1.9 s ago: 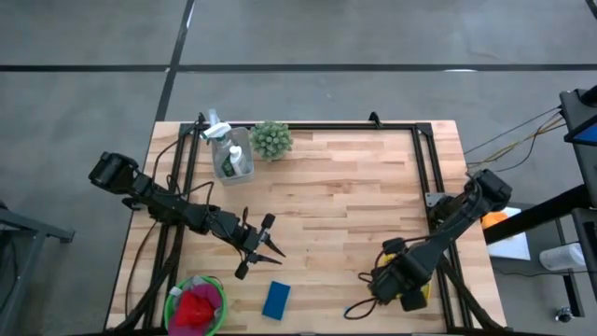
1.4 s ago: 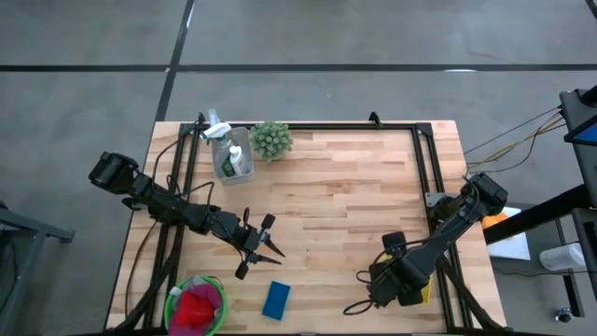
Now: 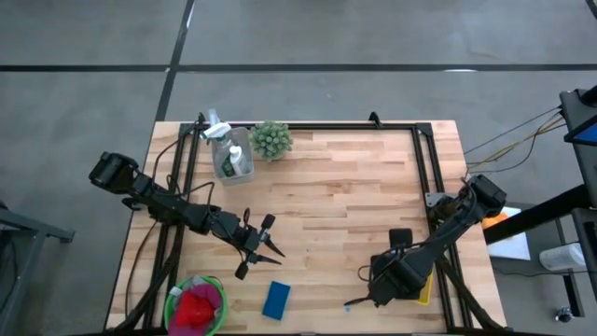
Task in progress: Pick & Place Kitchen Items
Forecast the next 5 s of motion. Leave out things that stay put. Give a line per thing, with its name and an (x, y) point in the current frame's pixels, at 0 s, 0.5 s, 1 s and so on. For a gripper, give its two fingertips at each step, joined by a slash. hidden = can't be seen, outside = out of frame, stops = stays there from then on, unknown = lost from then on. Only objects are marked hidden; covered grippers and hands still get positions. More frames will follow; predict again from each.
blue sponge: (276, 301) (276, 301) (276, 301) (276, 301) (276, 301) (276, 301) (276, 301) (277, 299) (283, 290) (308, 267) (310, 232)
robot's left gripper: (284, 258)/(281, 264) (284, 258)/(281, 264) (284, 258)/(281, 264) (284, 258)/(280, 264) (280, 261)/(277, 267) (279, 266)/(271, 282) (279, 274)/(271, 289) (280, 279)/(274, 290) (284, 273)/(284, 274) (302, 252)/(302, 252) (295, 219)/(295, 219)
robot's right gripper: (402, 272)/(401, 250) (401, 244)/(401, 243) (396, 259)/(396, 259) (375, 249)/(375, 249) (330, 276)/(330, 276) (331, 280)/(331, 264) (332, 283)/(332, 262) (332, 283)/(332, 261) (332, 283)/(332, 262) (331, 281)/(332, 260) (330, 263)/(333, 243)

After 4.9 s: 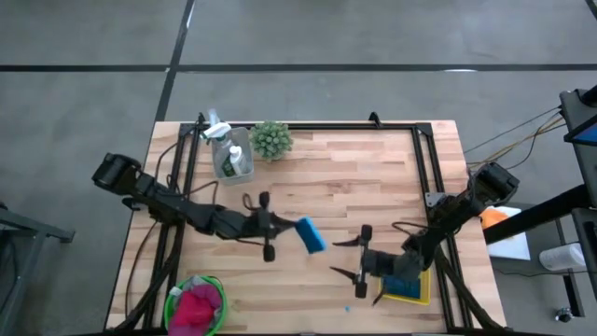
blue sponge: (311, 235) (309, 224) (309, 222) (310, 221) (310, 223) (309, 232) (309, 250) (340, 265) (379, 276) (396, 279) (401, 278)
robot's left gripper: (298, 225)/(298, 225) (294, 214)/(294, 214) (295, 213)/(295, 213) (294, 213)/(294, 213) (294, 213)/(294, 213) (291, 224)/(290, 229) (268, 222)/(264, 237) stops
robot's right gripper: (330, 268)/(333, 247) (326, 249)/(332, 230) (321, 238)/(327, 220) (313, 236)/(318, 218) (313, 230)/(314, 229) (314, 236)/(314, 236) (314, 256)/(314, 256) (345, 266)/(345, 266) (392, 281)/(392, 281) (409, 286)/(409, 285) (409, 283)/(409, 283)

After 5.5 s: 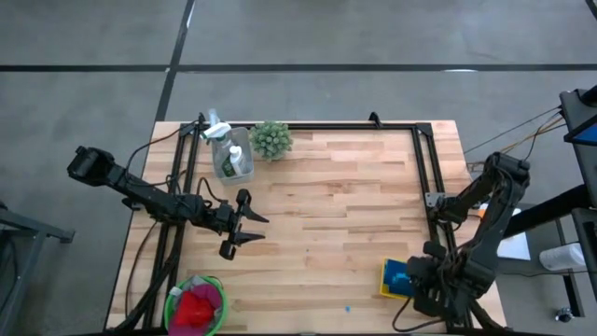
robot's left gripper: (269, 223)/(265, 238) (269, 223)/(265, 238) (269, 223)/(265, 238) (269, 223)/(265, 238) (269, 223)/(265, 238) (269, 223)/(265, 238) (269, 224)/(265, 238) (266, 221)/(262, 237) (249, 208)/(246, 223) (247, 216)/(243, 229) (243, 218)/(239, 232)
robot's right gripper: (412, 284)/(413, 275) (413, 283)/(418, 264) (413, 275)/(420, 256) (410, 265)/(416, 246) (409, 253)/(411, 249) (415, 252)/(415, 252) (412, 265)/(412, 265) (383, 263)/(383, 263) (369, 292)/(369, 292) (383, 284)/(383, 284) (395, 281)/(395, 281)

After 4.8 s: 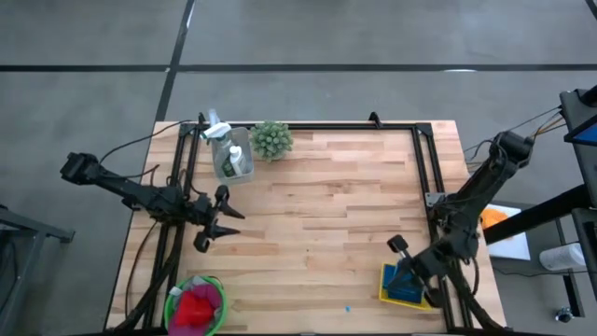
robot's left gripper: (245, 219)/(240, 233) (242, 213)/(238, 227) (243, 206)/(240, 219) (246, 194)/(244, 206) (245, 191)/(244, 202) (245, 194)/(242, 207) (239, 189)/(238, 202) stops
robot's right gripper: (386, 291)/(386, 291) (401, 264)/(401, 264) (399, 243)/(399, 242) (384, 215)/(384, 215) (379, 212)/(379, 212) (379, 212)/(379, 212) (378, 212)/(378, 212) stops

